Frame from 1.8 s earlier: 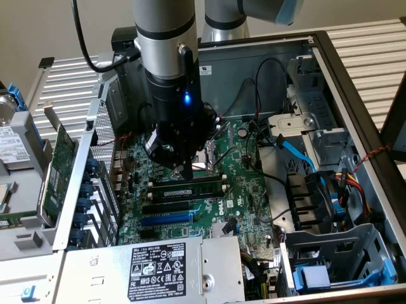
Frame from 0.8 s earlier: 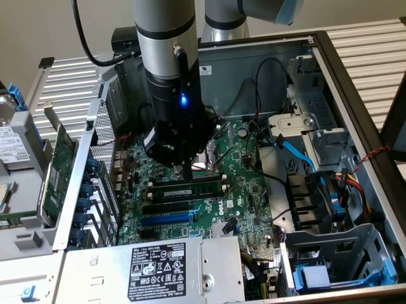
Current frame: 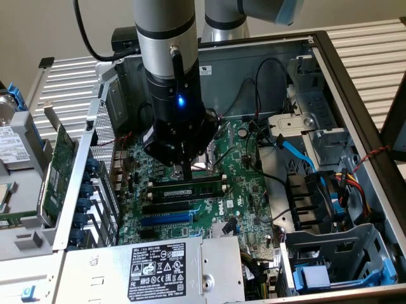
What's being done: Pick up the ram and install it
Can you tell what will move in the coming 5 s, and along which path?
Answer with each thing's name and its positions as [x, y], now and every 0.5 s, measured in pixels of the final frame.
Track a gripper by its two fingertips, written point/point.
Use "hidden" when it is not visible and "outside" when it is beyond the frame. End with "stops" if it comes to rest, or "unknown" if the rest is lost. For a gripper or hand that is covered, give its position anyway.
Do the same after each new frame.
black two-finger gripper: [185, 180]/[190, 179] [185, 180]/[189, 179] [185, 180]/[189, 179] [184, 180]/[189, 179] [184, 180]/[188, 179] [180, 181]/[184, 180] [175, 181]/[180, 180] [171, 182]/[175, 181] [169, 183]/[174, 183] [168, 184]/[172, 183] [166, 184]/[170, 184]

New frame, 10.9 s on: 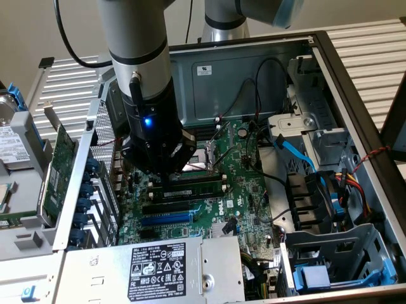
black two-finger gripper: [164, 189]/[168, 188] [164, 189]/[168, 188] [163, 187]/[168, 187] [163, 185]/[167, 184] [168, 182]/[172, 182] [173, 179]/[177, 179] [177, 177]/[181, 177] [184, 176]/[188, 176] [195, 175]/[199, 174] [203, 176]/[208, 176] [207, 179]/[211, 178]

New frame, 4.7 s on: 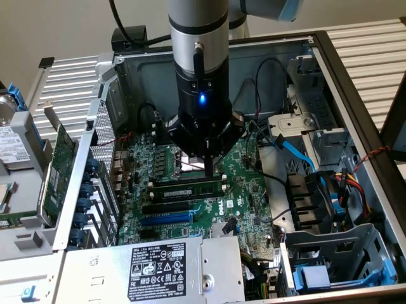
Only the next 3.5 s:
black two-finger gripper: [207, 177]/[211, 176] [207, 180]/[212, 180] [207, 183]/[212, 183] [207, 186]/[212, 185] [207, 184]/[212, 183] [207, 181]/[211, 180] [201, 179]/[206, 178] [198, 178]/[202, 177]

